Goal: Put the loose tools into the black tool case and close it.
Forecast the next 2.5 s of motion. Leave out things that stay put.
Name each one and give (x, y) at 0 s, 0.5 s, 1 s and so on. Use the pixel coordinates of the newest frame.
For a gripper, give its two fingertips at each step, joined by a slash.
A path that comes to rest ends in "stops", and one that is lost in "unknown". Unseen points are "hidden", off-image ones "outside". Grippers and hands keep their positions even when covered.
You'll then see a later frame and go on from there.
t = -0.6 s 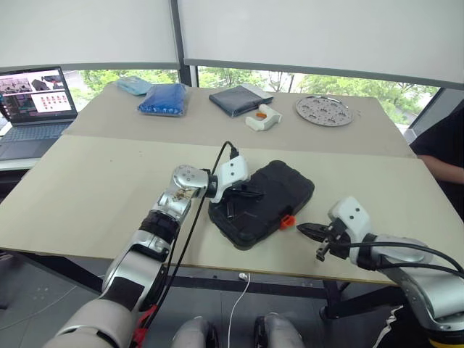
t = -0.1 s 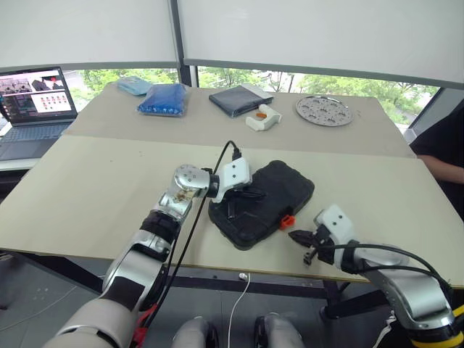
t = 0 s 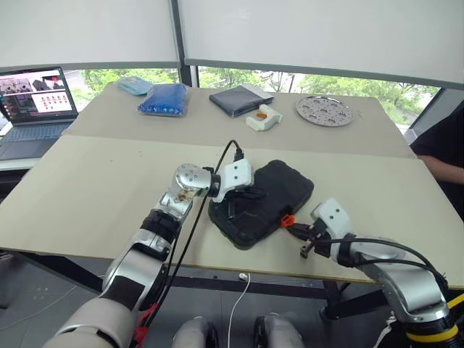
black tool case with orange latch: (261, 204) (256, 203) (252, 201) (245, 200) (241, 200) (239, 199)
left gripper: (267, 194)/(266, 192) (264, 196)/(264, 194) (262, 198)/(262, 195) (258, 198)/(258, 196) stops
right gripper: (286, 228)/(287, 225) (285, 222)/(286, 220) (283, 217)/(285, 215) (280, 210)/(281, 209) (275, 207)/(277, 205) (272, 206)/(274, 204)

